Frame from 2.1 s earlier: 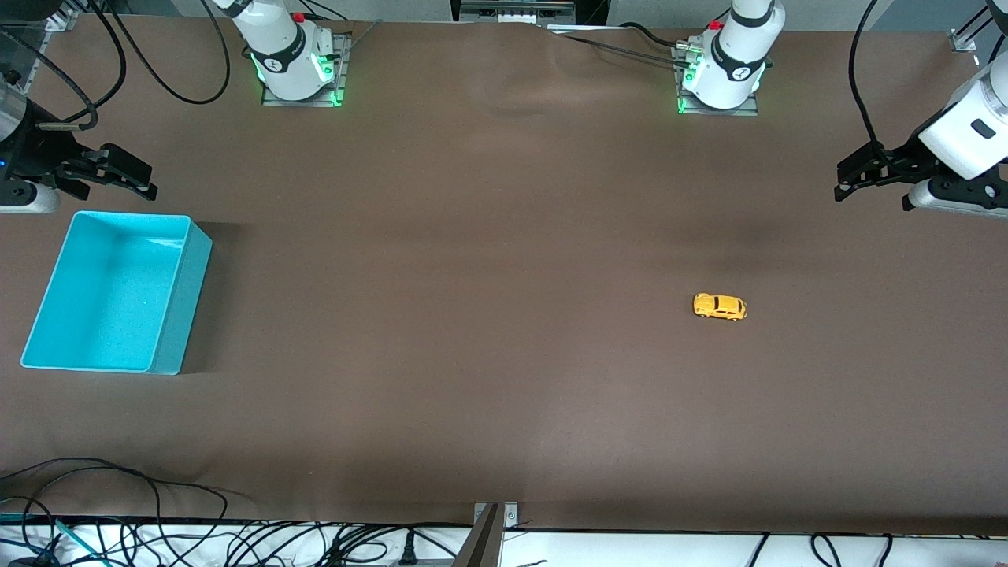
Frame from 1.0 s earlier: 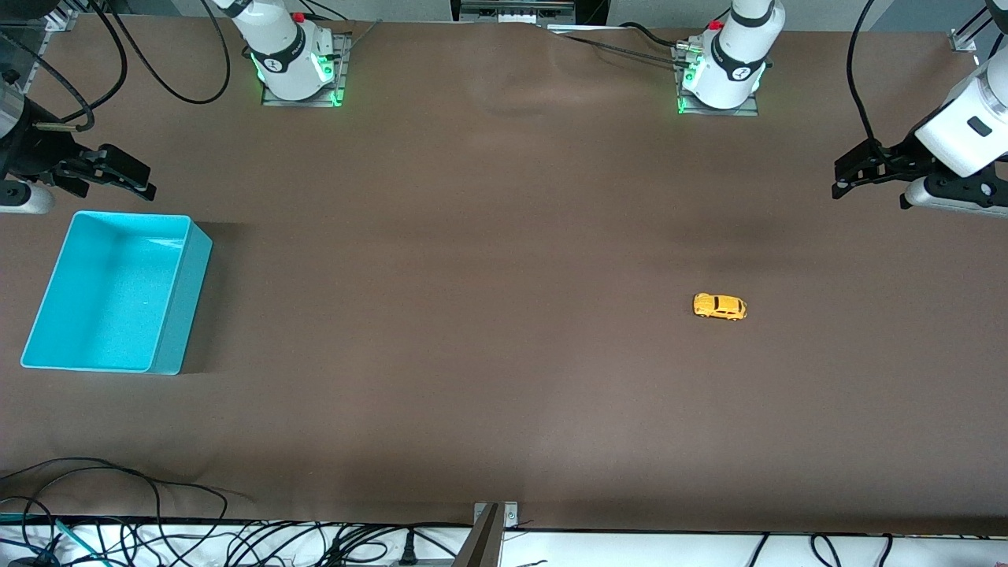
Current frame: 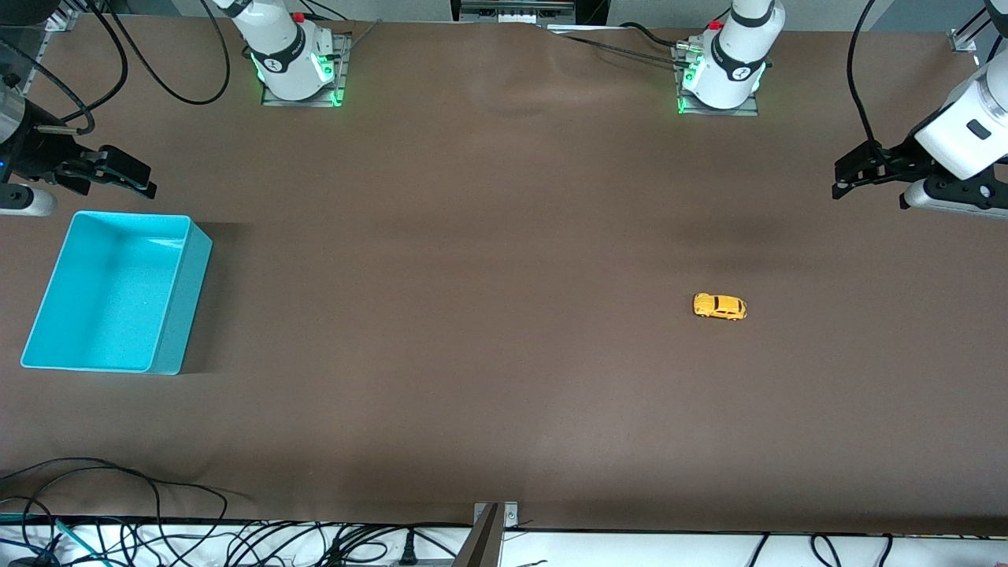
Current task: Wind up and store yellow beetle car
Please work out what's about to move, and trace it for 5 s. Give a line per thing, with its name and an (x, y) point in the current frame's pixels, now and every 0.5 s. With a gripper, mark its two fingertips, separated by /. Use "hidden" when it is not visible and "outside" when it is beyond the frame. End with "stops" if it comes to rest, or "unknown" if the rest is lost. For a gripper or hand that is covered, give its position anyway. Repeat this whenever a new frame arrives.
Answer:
robot's left gripper: (836, 192)/(898, 202) (836, 192)/(897, 202) (836, 192)/(897, 202) (834, 193)/(895, 202) (828, 198)/(888, 208) (782, 243)/(833, 268) (754, 263)/(780, 305) (730, 291)/(736, 334) (718, 285)/(721, 324) (717, 288)/(718, 317) (720, 293)/(722, 312)

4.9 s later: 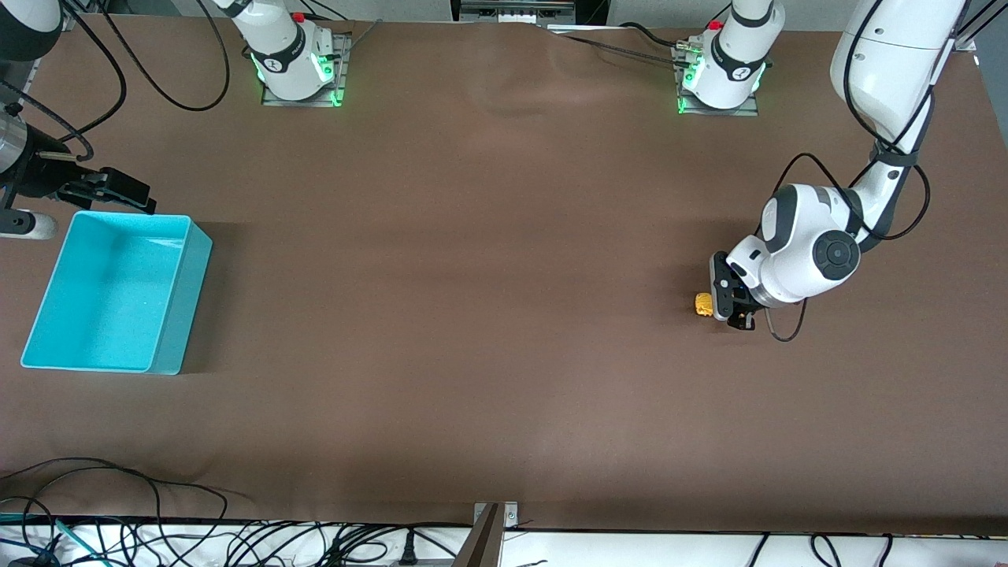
yellow beetle toy car: (721, 306) (727, 304) (771, 304) (804, 302) (808, 302) (781, 300) (754, 298) (636, 291) (403, 282) (264, 281) (236, 282)
robot's left gripper: (719, 295)/(721, 313) (725, 292)/(726, 311) (770, 294)/(772, 312) (804, 293)/(805, 311) (810, 293)/(812, 311) (809, 291)/(812, 312) (803, 280)/(806, 320) (807, 277)/(811, 319) (829, 262)/(837, 306) (838, 252)/(853, 298) (835, 246)/(868, 287)
robot's right gripper: (92, 204)/(150, 208) (92, 205)/(150, 209) (93, 207)/(151, 211) (91, 208)/(149, 212) (97, 214)/(154, 218) (93, 217)/(150, 222) (85, 218)/(143, 222) (87, 220)/(145, 224) (89, 226)/(146, 231) (84, 228)/(142, 233) (104, 243)/(162, 233)

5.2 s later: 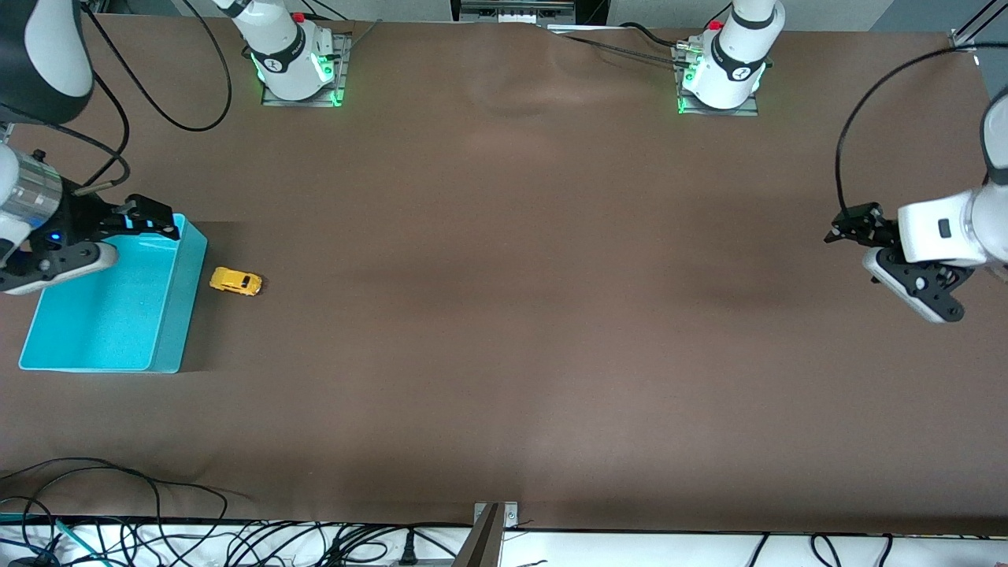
yellow beetle toy car: (236, 282) (236, 282) (236, 282) (236, 282) (236, 282) (236, 282) (236, 282) (236, 282) (234, 283) (229, 287) (215, 289)
robot's left gripper: (830, 237)/(872, 274) (817, 202)/(878, 219) (840, 180)/(908, 191) (839, 177)/(906, 185) (833, 179)/(899, 184) (842, 180)/(907, 183) (835, 174)/(901, 179) stops
robot's right gripper: (117, 252)/(173, 234) (172, 288)/(214, 251) (204, 300)/(230, 257) (225, 300)/(244, 258) (225, 297)/(240, 255) (229, 303)/(242, 263) (234, 303)/(245, 264) (231, 301)/(240, 262) (229, 295)/(234, 272) (230, 297)/(234, 276) (205, 300)/(209, 277)

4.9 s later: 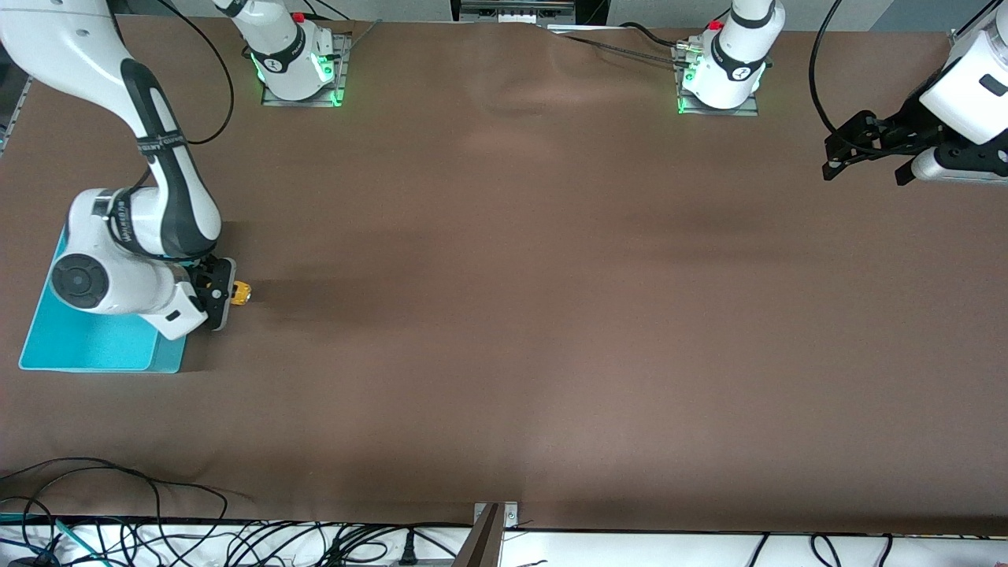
yellow beetle toy car: (225, 290) (189, 286) (163, 289) (140, 294) (120, 298) (126, 302) (130, 302) stops
robot's right gripper: (216, 301)/(220, 278) (179, 295)/(184, 270) (127, 288)/(129, 263) (113, 303)/(113, 279) (115, 311)/(114, 288) (122, 314)/(121, 292) (126, 315)/(125, 293) (126, 316)/(125, 291) (124, 324)/(121, 283) (104, 311)/(103, 267) (78, 283)/(91, 236)

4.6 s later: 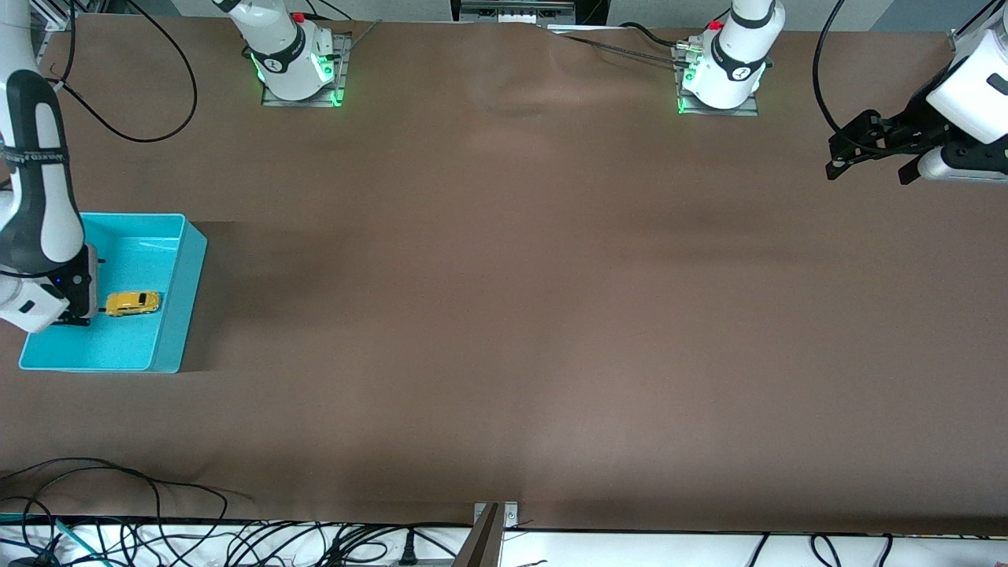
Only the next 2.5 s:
robot's right gripper: (100, 307)/(100, 263) (77, 279)/(93, 232) (83, 258)/(118, 218) (88, 240)/(139, 211) (84, 207)/(145, 197) (106, 183)/(168, 187)

